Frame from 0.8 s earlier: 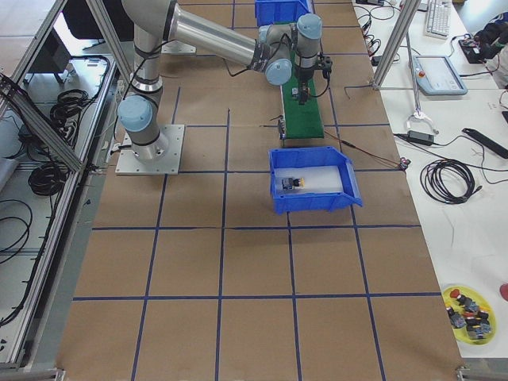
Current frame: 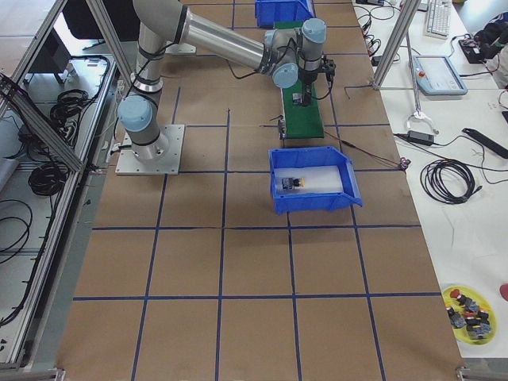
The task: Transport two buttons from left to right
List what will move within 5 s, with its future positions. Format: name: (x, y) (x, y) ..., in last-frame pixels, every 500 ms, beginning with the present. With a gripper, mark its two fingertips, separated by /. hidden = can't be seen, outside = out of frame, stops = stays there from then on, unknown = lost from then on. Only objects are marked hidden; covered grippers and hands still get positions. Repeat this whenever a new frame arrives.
red-capped push button: (302, 98) (302, 102) (303, 105) (305, 106) (308, 101) (316, 112) (328, 141) (329, 158) (327, 171) (325, 179) (321, 180)
robot's right gripper: (304, 90)/(305, 106) (304, 92)/(304, 108) (299, 97)/(300, 112) (299, 103)/(299, 111) (303, 98)/(303, 105) (312, 109)/(313, 117) (322, 142)/(326, 151) (325, 158)/(329, 167) (322, 173)/(325, 181) (316, 176)/(319, 184) (317, 173)/(321, 186)

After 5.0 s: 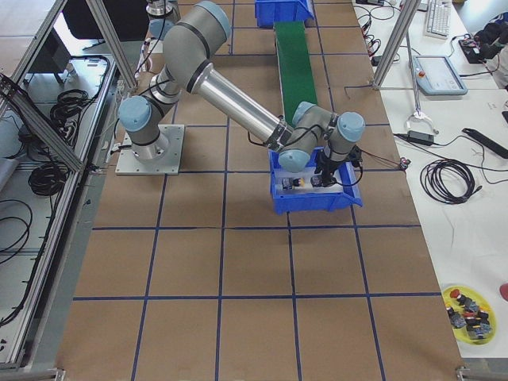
robot's right gripper: (317, 174)/(320, 185) (320, 162)/(327, 182) (327, 129)/(336, 148) (301, 70)/(304, 89) (260, 45)/(261, 63) (255, 45)/(256, 62) (264, 42)/(265, 59) (263, 37)/(264, 54) stops

